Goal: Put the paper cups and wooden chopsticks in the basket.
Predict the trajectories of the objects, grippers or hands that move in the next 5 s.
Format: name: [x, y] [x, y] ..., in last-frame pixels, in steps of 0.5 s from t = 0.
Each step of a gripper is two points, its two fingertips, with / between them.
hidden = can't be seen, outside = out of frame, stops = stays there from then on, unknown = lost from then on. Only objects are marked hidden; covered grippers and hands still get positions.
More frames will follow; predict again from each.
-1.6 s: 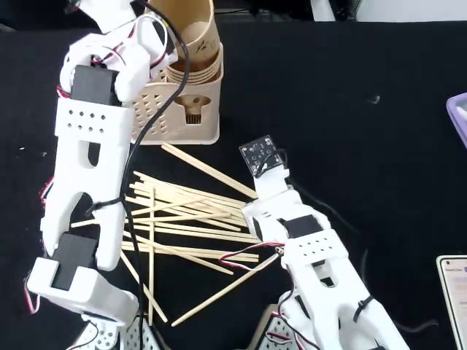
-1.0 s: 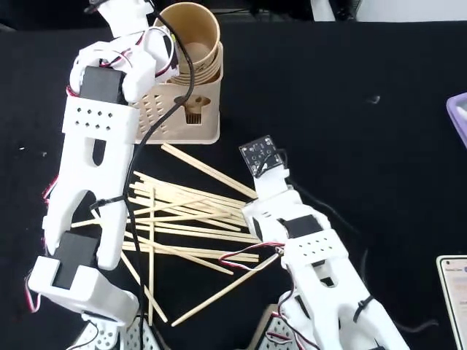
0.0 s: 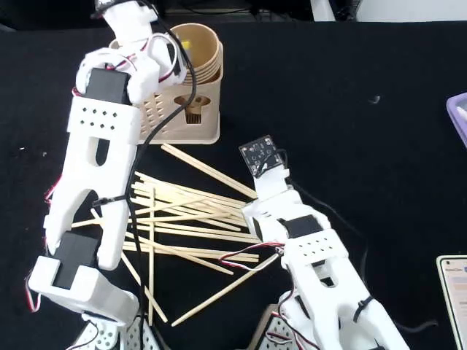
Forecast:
wooden chopstick: [139, 212] [139, 212] [139, 212] [139, 212] [139, 212] [136, 217] [117, 224] [123, 213] stops
wooden chopstick: [157, 219] [157, 219] [157, 219] [157, 219] [157, 219] [161, 222] [139, 289] stops
wooden chopstick: [167, 249] [167, 249] [167, 249] [167, 249] [169, 249] [172, 250] [153, 278] [153, 278] [153, 278] [154, 277] [160, 275]
wooden chopstick: [152, 256] [152, 256] [152, 256] [152, 256] [152, 256] [153, 257] [147, 257] [147, 257] [147, 257] [149, 256] [157, 246]
left gripper: [159, 52]/[189, 44] [96, 56]/[121, 45] [47, 80]/[69, 69] [70, 174]/[93, 160] [101, 219]/[124, 194] [107, 225]/[127, 198] [101, 211]/[109, 204] [90, 186]/[101, 178] [83, 206]/[106, 192] [85, 245]/[105, 249] [103, 247]/[132, 232]

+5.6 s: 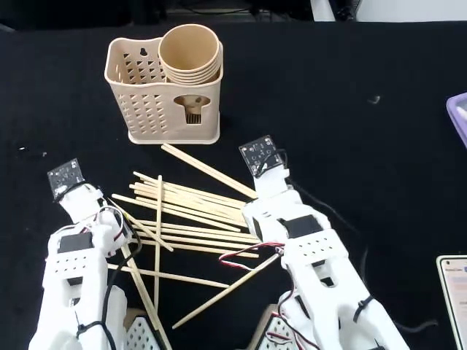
wooden chopstick: [161, 275] [158, 275] [148, 275] [138, 275] [136, 275] stops
wooden chopstick: [131, 268] [126, 270] [109, 231] [92, 192] [65, 219] stops
left gripper: [105, 241]/[128, 217] [105, 235]/[113, 229] [81, 195]/[90, 188] [57, 156]/[66, 147] [56, 192]/[93, 174] [85, 242]/[107, 253] [103, 254]/[120, 277] [119, 257]/[132, 287] [127, 259]/[139, 292] [126, 259]/[135, 291] [129, 260]/[140, 292]

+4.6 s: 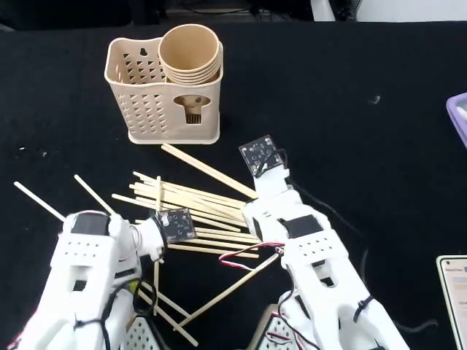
wooden chopstick: [119, 219] [119, 219] [119, 218] [119, 218] [119, 217] [119, 217] [120, 214] [130, 160] stops
wooden chopstick: [139, 292] [142, 288] [143, 283] [142, 278] [142, 277] [143, 278] [139, 262] [134, 254] [133, 252] [135, 270] [135, 270]
wooden chopstick: [134, 276] [136, 277] [138, 275] [140, 269] [141, 267] [140, 267] [139, 257] [137, 250] [137, 250] [139, 260] [138, 259]
left gripper: [125, 259]/[134, 290] [130, 260]/[142, 292] [131, 256]/[143, 286] [130, 248]/[140, 273] [131, 248]/[141, 274] [132, 254]/[144, 284] [133, 254]/[137, 267] [131, 249]/[134, 258] [128, 242]/[136, 265] [133, 255]/[139, 278] [132, 254]/[138, 274]

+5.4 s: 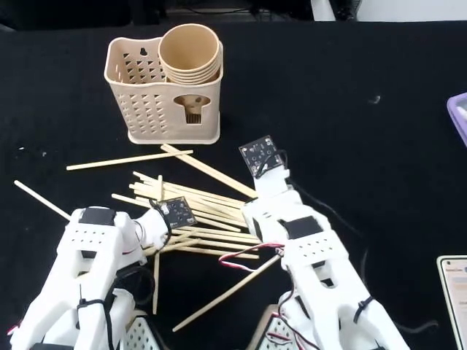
wooden chopstick: [130, 259] [130, 255] [132, 277] [132, 282] [132, 285] [133, 288] [132, 288] [130, 286] [131, 284] [134, 280] [135, 273]
wooden chopstick: [137, 255] [136, 251] [138, 266] [137, 267] [136, 265] [135, 263] [134, 264] [134, 267] [135, 265] [137, 261] [137, 260]
left gripper: [131, 253]/[134, 262] [128, 247]/[135, 266] [131, 258]/[137, 285] [129, 254]/[138, 283] [129, 255]/[140, 288] [131, 256]/[142, 294] [129, 256]/[142, 293] [125, 256]/[140, 288] [124, 257]/[138, 288] [126, 259]/[137, 290] [124, 257]/[135, 283]

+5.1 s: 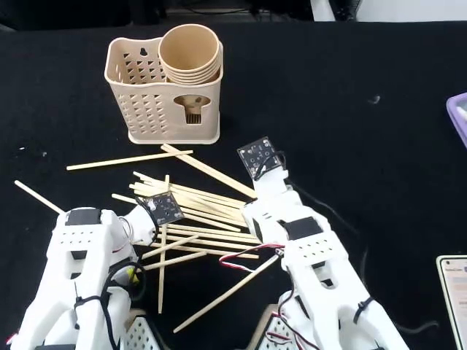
wooden chopstick: [135, 271] [130, 263] [130, 263] [127, 259] [125, 254] [122, 250] [74, 191] [38, 127] [58, 52] [104, 30] [131, 55]
wooden chopstick: [136, 260] [132, 250] [132, 250] [130, 248] [128, 247] [126, 245] [78, 190] [42, 129] [63, 55] [108, 32] [135, 54]
left gripper: [124, 257]/[135, 281] [117, 246]/[125, 264] [118, 249]/[133, 279] [117, 248]/[128, 271] [116, 247]/[124, 263] [115, 246]/[120, 254] [68, 191]/[75, 197] [33, 130]/[43, 131] [51, 50]/[66, 45] [84, 16]/[98, 11] [96, 28]/[116, 20]

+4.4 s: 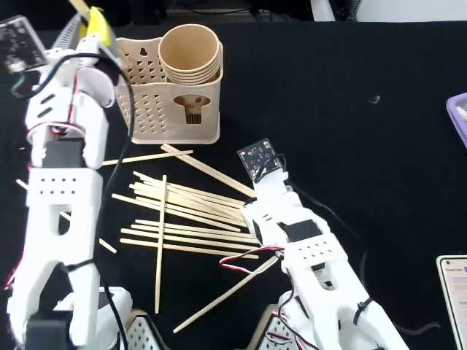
wooden chopstick: [98, 26] [126, 50] [135, 67] [134, 71] stops
wooden chopstick: [103, 28] [129, 50] [139, 64] [139, 69] stops
wooden chopstick: [161, 244] [161, 244] [161, 244] [161, 244] [159, 244] [156, 244] [149, 246] [141, 249] [128, 252] stops
wooden chopstick: [228, 292] [228, 292] [228, 292] [228, 292] [228, 292] [228, 292] [228, 292] [228, 292] [228, 292] [228, 268] [228, 241]
wooden chopstick: [192, 198] [192, 198] [192, 198] [192, 198] [195, 192] [201, 184] [210, 218] [220, 262] [220, 262] [222, 254] [225, 239]
left gripper: [82, 13]/[95, 9] [94, 26]/[112, 18] [67, 78]/[90, 74] [60, 168]/[84, 164] [73, 215]/[95, 207] [80, 227]/[100, 218] stops
right gripper: [264, 236]/[274, 229] [263, 236]/[274, 229] [263, 237]/[274, 229] [259, 236]/[271, 227] [253, 232]/[268, 219] [246, 227]/[263, 210] [259, 245]/[270, 221] [276, 268]/[280, 237] [276, 273]/[280, 245] [279, 267]/[282, 250] [282, 254]/[283, 246]

